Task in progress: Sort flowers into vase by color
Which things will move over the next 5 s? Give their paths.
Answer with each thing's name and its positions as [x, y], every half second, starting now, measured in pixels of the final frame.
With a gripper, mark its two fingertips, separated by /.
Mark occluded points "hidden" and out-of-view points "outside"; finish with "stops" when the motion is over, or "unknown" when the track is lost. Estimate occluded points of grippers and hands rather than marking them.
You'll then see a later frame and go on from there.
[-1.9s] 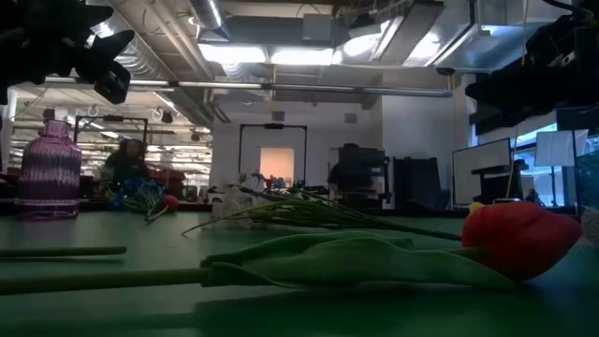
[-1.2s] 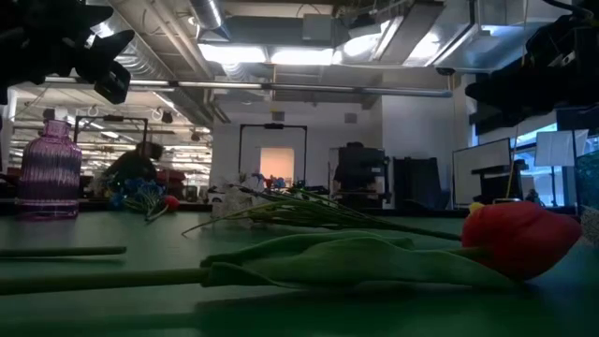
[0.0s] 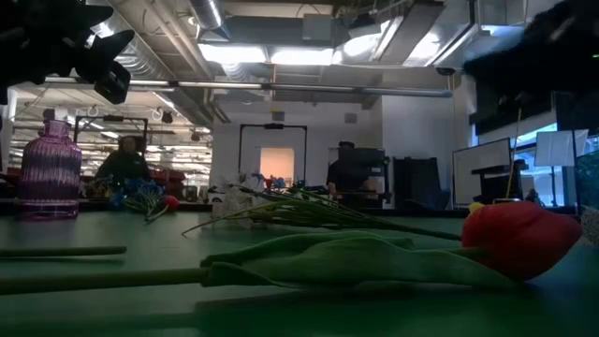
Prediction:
yellow tulip: [501, 211] [501, 211] [501, 211] [500, 210] [497, 210] [455, 206] [433, 214] [420, 215] [365, 155] [455, 49] [529, 28]
robot's right gripper: [459, 63]/[458, 66] [436, 117]/[446, 117] [484, 189]/[510, 182] [489, 211]/[505, 205] [497, 211]/[499, 211] [452, 188]/[453, 188] [447, 208]/[451, 207] [429, 216]/[434, 215] [352, 123]/[352, 123] [440, 20]/[440, 20] outside

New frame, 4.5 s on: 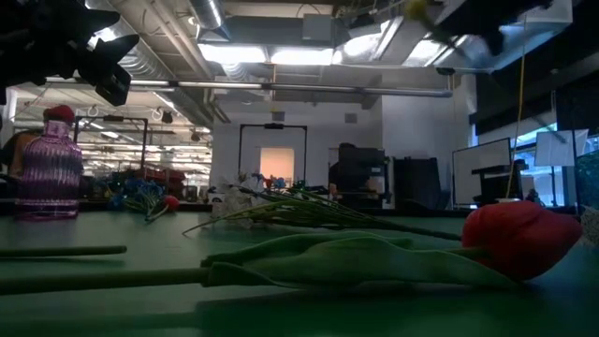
yellow tulip: [455, 49] [529, 28] [549, 25] [557, 24] [565, 23] [582, 37] [552, 45] stops
robot's right gripper: [440, 20]/[440, 20] outside outside outside outside outside outside outside outside outside outside

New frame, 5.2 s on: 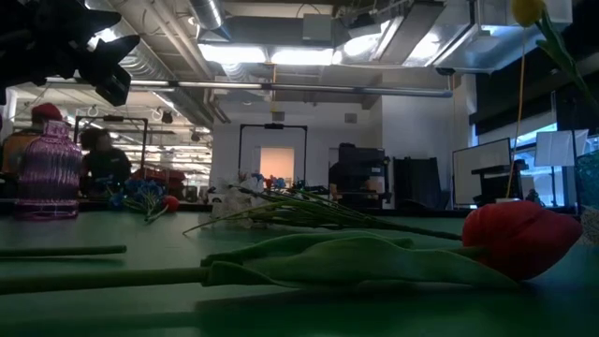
white flower bunch: [290, 210] [290, 210] [303, 212] [346, 214] [351, 216] [382, 108] hidden [300, 23] hidden hidden hidden
robot's right gripper: outside [283, 99]/[302, 115] [318, 227]/[336, 220] [361, 174]/[369, 171] [346, 229]/[357, 219] [348, 149]/[349, 148] outside outside outside outside outside

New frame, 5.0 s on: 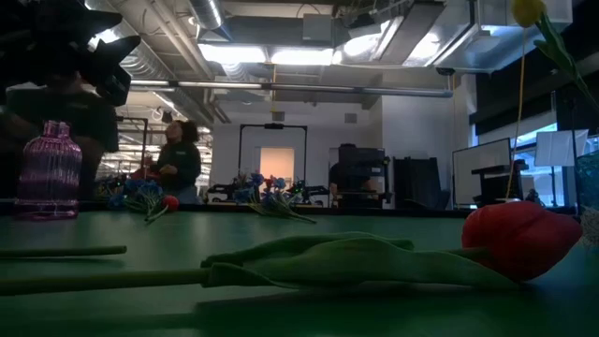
white flower bunch: hidden hidden hidden hidden hidden [587, 17] [583, 30] [579, 39] stops
robot's right gripper: outside outside outside outside outside outside outside/[589, 29] outside outside outside outside

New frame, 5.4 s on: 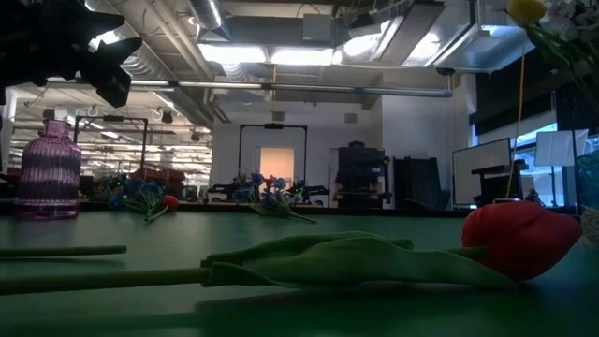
yellow tulip: [550, 45] [550, 45] [550, 45] [550, 45] [550, 45] [550, 45] [550, 45] [553, 45] [557, 36] [560, 17] hidden
white flower bunch: [575, 39] [575, 39] [575, 39] [575, 39] [575, 39] [575, 40] [575, 41] [576, 40] [559, 39] [523, 39] [545, 42]
robot's right gripper: outside outside outside outside outside outside outside outside [551, 13]/[551, 14] [566, 45]/[560, 48] outside/[597, 58]

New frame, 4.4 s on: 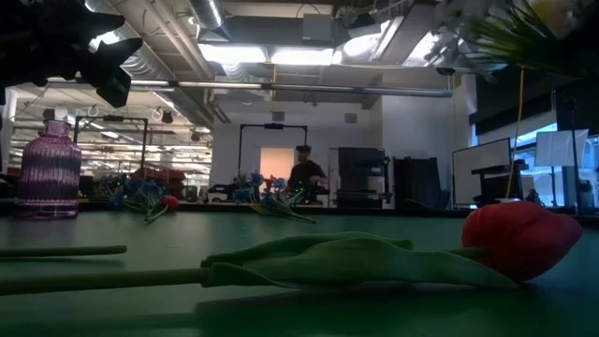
white flower bunch: [519, 37] [538, 47] [571, 21] [576, 36] stops
robot's left gripper: [138, 41]/[122, 23] [138, 41]/[122, 23] [138, 41]/[122, 23] [138, 41]/[122, 23] [138, 41]/[122, 23] [138, 41]/[122, 23] [138, 41]/[122, 23] outside outside outside outside
robot's right gripper: [558, 40]/[555, 43] outside/[591, 59] outside outside outside outside outside outside outside outside outside

